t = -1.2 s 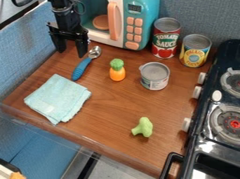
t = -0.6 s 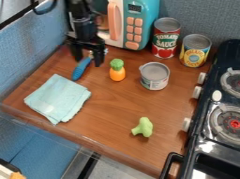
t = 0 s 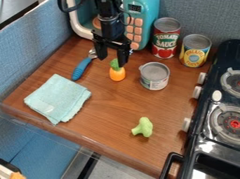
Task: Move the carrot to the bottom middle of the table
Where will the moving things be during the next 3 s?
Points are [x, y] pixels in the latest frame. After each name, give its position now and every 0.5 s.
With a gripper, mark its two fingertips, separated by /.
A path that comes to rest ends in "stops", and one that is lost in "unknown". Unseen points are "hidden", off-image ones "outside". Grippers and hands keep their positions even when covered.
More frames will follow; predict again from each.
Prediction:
orange toy carrot with green top: [117, 70] [117, 70] [117, 70] [114, 80] [108, 97] [103, 113] [91, 127]
black robot gripper: [102, 59]/[121, 66] [107, 63]/[122, 69] [108, 67]/[121, 72] [105, 77]/[117, 83] [100, 92]/[111, 101] [95, 108]/[104, 118] [86, 107]/[103, 123]

